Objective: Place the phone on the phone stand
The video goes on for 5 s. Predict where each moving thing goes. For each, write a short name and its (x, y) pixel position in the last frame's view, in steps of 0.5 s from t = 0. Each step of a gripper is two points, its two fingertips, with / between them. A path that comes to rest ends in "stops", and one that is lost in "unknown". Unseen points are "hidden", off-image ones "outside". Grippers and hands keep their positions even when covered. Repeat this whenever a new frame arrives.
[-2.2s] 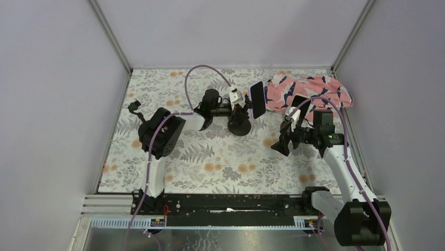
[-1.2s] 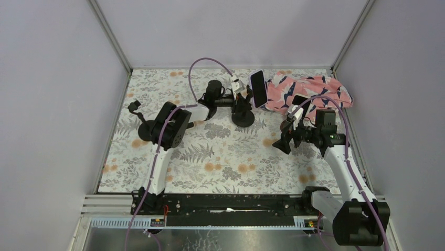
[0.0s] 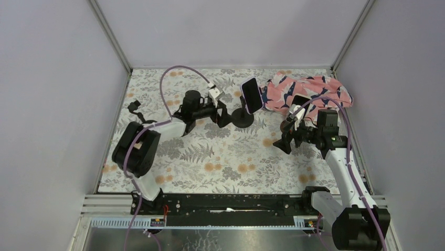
black phone stand: (145, 124) (145, 124) (145, 124) (146, 123) (146, 121) (149, 120) (171, 122) (192, 124) (224, 143) (239, 150) (244, 147)
robot's left gripper: (226, 105)/(235, 116) (205, 103)/(220, 108) (166, 119)/(182, 113) (150, 131)/(164, 121) (141, 122)/(150, 115) (142, 114)/(143, 113) (141, 111)/(142, 110) (175, 108)/(176, 108) (224, 137)/(225, 138) (240, 148)/(241, 149) (244, 140)/(248, 145)

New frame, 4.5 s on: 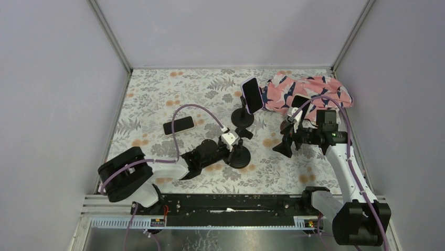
robot's left gripper: (241, 147)/(242, 148) (243, 138)/(249, 146) (230, 135)/(241, 151) (223, 138)/(236, 152) (239, 136)/(247, 145) (246, 137)/(251, 142) (249, 139)/(250, 140) (248, 137)/(249, 139) (249, 133)/(250, 135) (241, 140)/(245, 146) (234, 138)/(241, 148)
robot's right gripper: (273, 148)/(280, 132) (273, 148)/(280, 132) (272, 149)/(278, 133) (266, 136)/(271, 125) (252, 135)/(258, 131) (253, 133)/(254, 132) (255, 130)/(256, 129) (260, 126)/(261, 125) (257, 130)/(259, 127) (264, 141)/(268, 131) (269, 145)/(274, 132)

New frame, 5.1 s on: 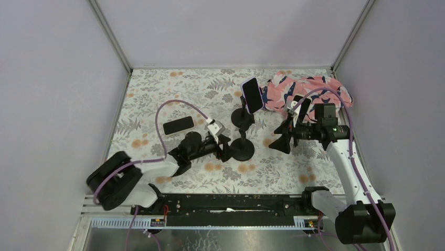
robot's left gripper: (231, 139)/(239, 148) (208, 110)/(222, 121) (187, 122)/(200, 131) (178, 117)/(191, 126) stops

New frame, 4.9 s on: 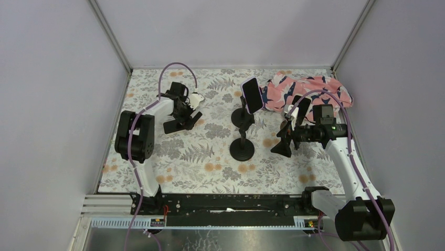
cream-cased phone: (179, 125) (179, 126) (179, 127) (179, 127) (179, 127) (179, 127) (180, 126) (189, 124) (209, 139) stops
robot's left gripper: (180, 115)/(191, 126) (180, 116)/(191, 123) (176, 116)/(191, 120) (176, 115)/(191, 121) (177, 118)/(191, 125) (177, 118)/(191, 124) (178, 118)/(190, 123) (182, 114)/(195, 119) (199, 117)/(200, 118) (196, 125)/(212, 129) (198, 129)/(210, 119)

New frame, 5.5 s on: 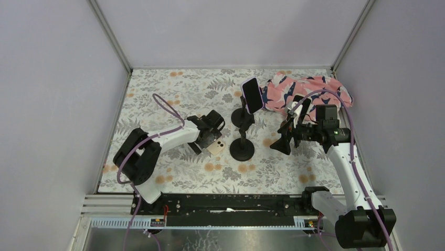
cream-cased phone: (209, 139) (209, 139) (210, 140) (211, 140) (212, 141) (216, 146) (218, 147) (219, 150) (220, 153) (221, 155) (224, 148)
robot's left gripper: (202, 149)/(215, 138) (203, 149)/(217, 137) (207, 147)/(220, 136) (207, 148)/(220, 140) (208, 148)/(221, 140) (213, 152)/(227, 144) (216, 154)/(230, 146) (216, 156)/(230, 148) stops
robot's right gripper: (270, 146)/(277, 131) (270, 146)/(277, 131) (270, 146)/(277, 132) (270, 146)/(277, 132) (270, 151)/(275, 135) (270, 162)/(268, 140) (260, 163)/(249, 141) (241, 171)/(225, 155) (236, 171)/(222, 160) (224, 158)/(222, 156) (221, 155)/(219, 154)

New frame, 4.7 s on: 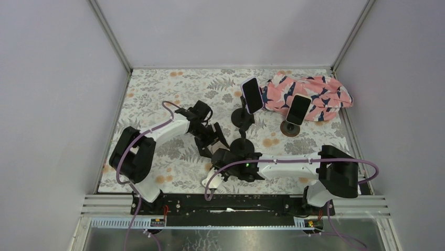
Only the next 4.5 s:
cream-cased phone: (221, 155) (226, 142) (231, 130) (244, 136) (256, 152) (259, 151) (255, 154) (254, 154) (253, 156) (244, 142)
robot's left gripper: (217, 157)/(230, 148) (215, 158)/(229, 146) (201, 150)/(216, 139) (204, 128)/(213, 127) (217, 123)/(221, 129) (230, 139)/(228, 154) (242, 143)/(244, 160) (251, 149)/(253, 161) (256, 157)/(256, 158) (246, 147)/(246, 147)
robot's right gripper: (222, 155)/(220, 154) (223, 156)/(221, 155) (226, 160)/(224, 158) (245, 156)/(244, 153) (264, 148)/(264, 146) (265, 148)/(264, 146) (261, 149)/(261, 147) (260, 149)/(260, 147) (260, 150)/(260, 148) (262, 141)/(261, 124)

